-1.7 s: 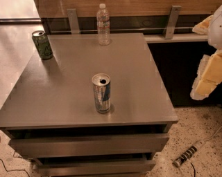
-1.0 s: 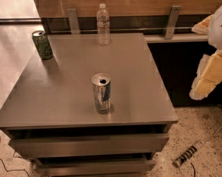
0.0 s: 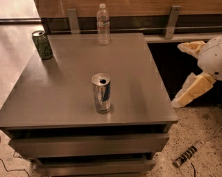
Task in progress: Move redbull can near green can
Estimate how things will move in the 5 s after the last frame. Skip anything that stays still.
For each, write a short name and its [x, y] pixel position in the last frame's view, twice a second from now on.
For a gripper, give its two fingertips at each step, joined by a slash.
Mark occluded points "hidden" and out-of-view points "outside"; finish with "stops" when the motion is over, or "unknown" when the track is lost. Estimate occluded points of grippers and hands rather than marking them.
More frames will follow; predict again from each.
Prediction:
white gripper with yellow fingers: [179, 47]/[174, 104] [160, 51]/[158, 104] [142, 56]/[143, 103] [138, 58]/[139, 105] [130, 64]/[131, 110] [122, 68]/[123, 114] [114, 72]/[116, 119] [106, 77]/[108, 119] [100, 85]/[99, 110] [98, 88]/[98, 104] [98, 88]/[97, 103]

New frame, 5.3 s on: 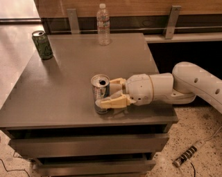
silver and blue Red Bull can: [101, 94] [108, 78] [110, 64] [103, 52] [89, 43] [78, 38] [76, 37] [74, 38] [70, 40] [64, 41] [59, 43]
white gripper with yellow fingers: [97, 87]/[97, 103] [105, 72]/[104, 85] [107, 59]/[105, 69] [100, 47]/[98, 57] [86, 39]/[84, 47] [75, 34]/[73, 42] [73, 34]/[70, 41] [71, 35]/[69, 41] [67, 36]/[65, 42] [62, 38]/[59, 44] [56, 38]/[53, 45]

